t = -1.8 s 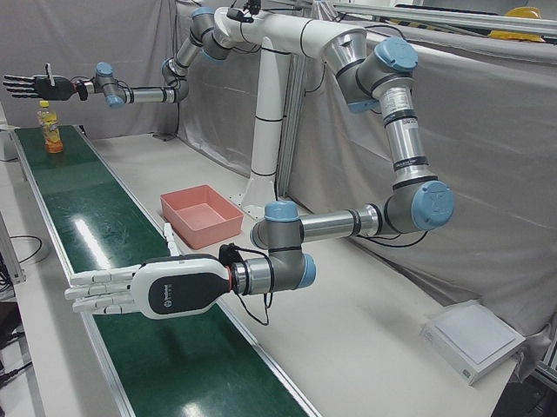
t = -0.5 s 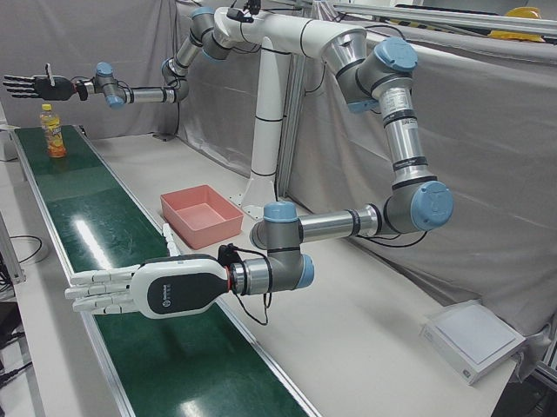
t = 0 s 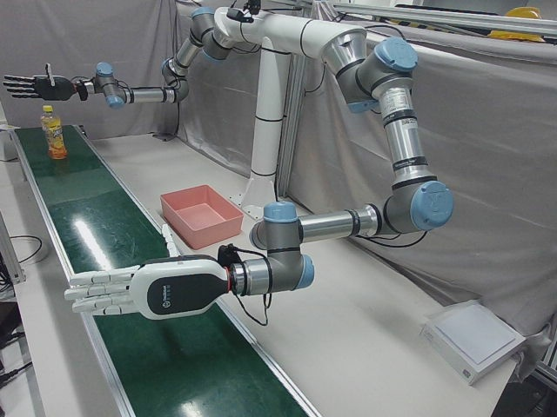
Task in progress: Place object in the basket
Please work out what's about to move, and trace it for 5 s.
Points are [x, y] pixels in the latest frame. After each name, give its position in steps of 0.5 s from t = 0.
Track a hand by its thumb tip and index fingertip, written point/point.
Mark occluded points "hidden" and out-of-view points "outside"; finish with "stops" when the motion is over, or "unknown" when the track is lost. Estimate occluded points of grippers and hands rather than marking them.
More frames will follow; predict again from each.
yellow-capped drink bottle: [53, 134] [54, 135] [55, 137] [57, 138] [57, 140] [58, 142] [59, 144] [60, 146] [62, 147] stops

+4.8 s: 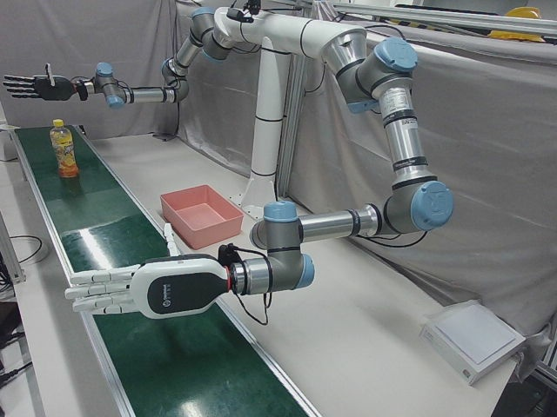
yellow-capped drink bottle: [64, 149] [65, 151] [66, 154] [68, 156] [69, 158] [71, 160] [72, 162] [73, 164] [74, 166] [76, 169] [77, 171]

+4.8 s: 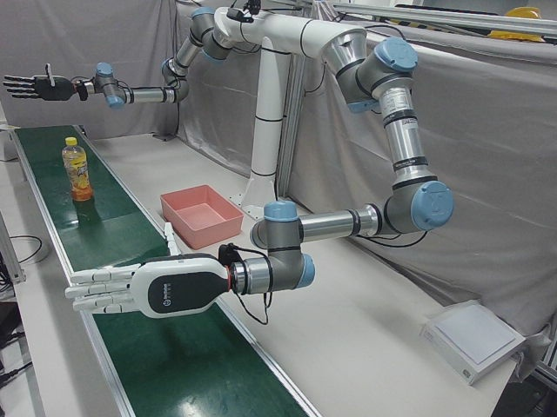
yellow-capped drink bottle: [77, 170] [78, 173] [80, 175] [82, 177] [83, 180] [85, 183] [87, 186] [88, 189] [90, 191] [92, 195] [95, 198]
right robot hand: [168, 224]/[71, 277] [160, 215]/[62, 263] [151, 206]/[52, 249] [143, 196]/[43, 235] [140, 194]/[42, 231] [141, 189]/[43, 227] [142, 184]/[44, 222] [140, 182]/[44, 217] [138, 180]/[45, 212] [140, 184]/[54, 216] [135, 182]/[50, 212]

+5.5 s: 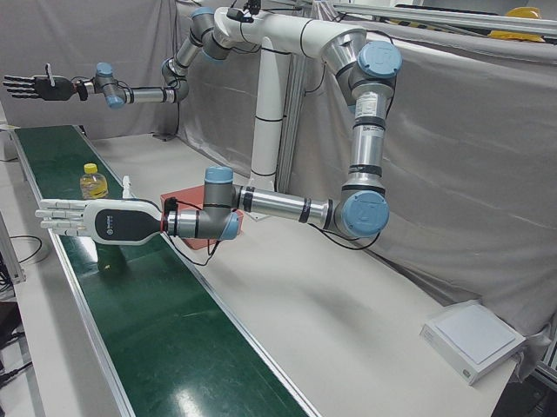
yellow-capped drink bottle: [97, 202] [99, 205] [101, 209] [103, 212] [105, 215] [107, 218] [117, 212] [128, 202] [156, 188] [181, 179] [181, 188]
right robot hand: [126, 177]/[39, 203] [130, 186]/[44, 212] [134, 195]/[50, 221] [134, 195]/[52, 220] [128, 190]/[51, 211] [117, 191]/[51, 203] [120, 189]/[78, 198] [129, 180]/[92, 187] [157, 169]/[126, 174] [186, 160]/[157, 164] [198, 154]/[158, 162]

